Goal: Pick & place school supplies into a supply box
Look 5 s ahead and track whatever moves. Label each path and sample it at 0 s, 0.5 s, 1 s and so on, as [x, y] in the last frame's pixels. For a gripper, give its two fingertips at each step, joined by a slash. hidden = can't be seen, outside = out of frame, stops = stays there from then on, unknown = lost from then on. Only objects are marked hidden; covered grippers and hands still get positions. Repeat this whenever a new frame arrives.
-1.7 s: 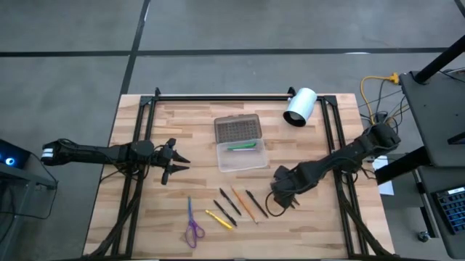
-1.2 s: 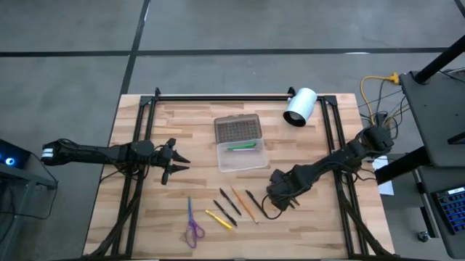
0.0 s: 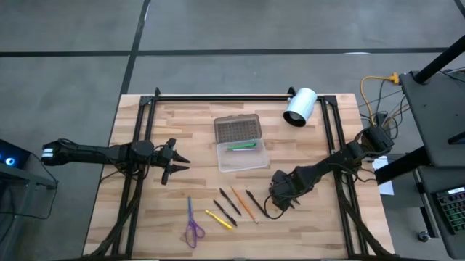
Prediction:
purple pen: [288, 193] [290, 190] [292, 188] [294, 186] hidden hidden hidden [249, 153] [243, 154] stops
robot's right gripper: [284, 193]/[287, 190] [288, 192]/[289, 190] [289, 191]/[289, 191] [291, 187]/[291, 187] [288, 180]/[288, 179] [279, 170]/[279, 170] [260, 154]/[260, 153] [247, 152]/[247, 152] [241, 154]/[241, 154] stops

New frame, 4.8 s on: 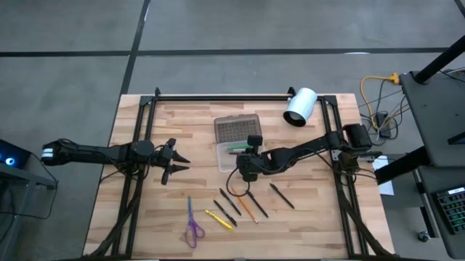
robot's right gripper: [242, 153]/[242, 153] [242, 153]/[242, 151] [241, 153]/[242, 150] [243, 151]/[245, 148] [245, 171]/[247, 168] [250, 188]/[251, 185] [272, 196]/[273, 194] [278, 196]/[281, 191] stops

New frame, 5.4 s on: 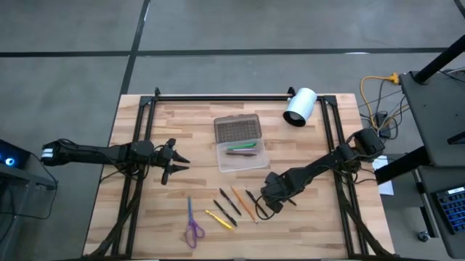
black pen: [283, 194] hidden hidden [247, 163] [240, 156] [240, 159] hidden hidden hidden [243, 165] [243, 165]
robot's right gripper: [280, 193]/[281, 192] [276, 193]/[276, 193] [256, 181]/[256, 181] [242, 162]/[242, 162] [237, 156]/[237, 156] [238, 158]/[238, 158] [241, 156]/[241, 155] [241, 156]/[241, 155] [241, 158]/[241, 154] [245, 157]/[246, 152] [242, 169]/[244, 165]

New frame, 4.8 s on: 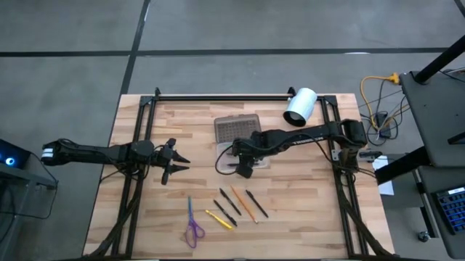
robot's right gripper: [242, 160]/[244, 156] [246, 176]/[249, 172] [251, 187]/[253, 184] [254, 190]/[257, 187] [254, 193]/[257, 190] [253, 196]/[255, 193] [251, 194]/[253, 192] [251, 193]/[253, 191] [253, 194]/[254, 192] [254, 197]/[256, 195] [252, 203]/[254, 200]

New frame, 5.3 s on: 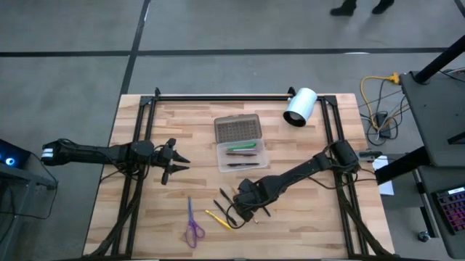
black pen: [259, 202] [259, 202] [260, 202] [260, 202] [261, 202] [261, 201] [256, 199] hidden hidden hidden [238, 161]
robot's right gripper: [251, 204]/[253, 201] [250, 198]/[252, 196] [255, 197]/[257, 195] [257, 199]/[259, 197] [258, 200]/[259, 198] [258, 199]/[259, 198] [253, 197]/[253, 197] [239, 190]/[239, 190] [236, 177]/[236, 177] [239, 159]/[239, 159] [242, 155]/[242, 154]

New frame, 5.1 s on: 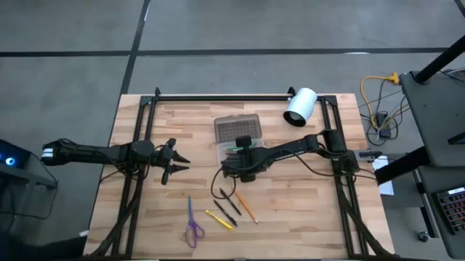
robot's right gripper: [241, 155]/[241, 154] [238, 157]/[238, 156] [238, 157]/[238, 155] [238, 157]/[238, 155] [231, 155]/[232, 153] [233, 170]/[234, 168] [235, 185]/[237, 183] [238, 196]/[239, 194] [238, 200]/[239, 198] [240, 205]/[241, 204] [251, 214]/[252, 213]

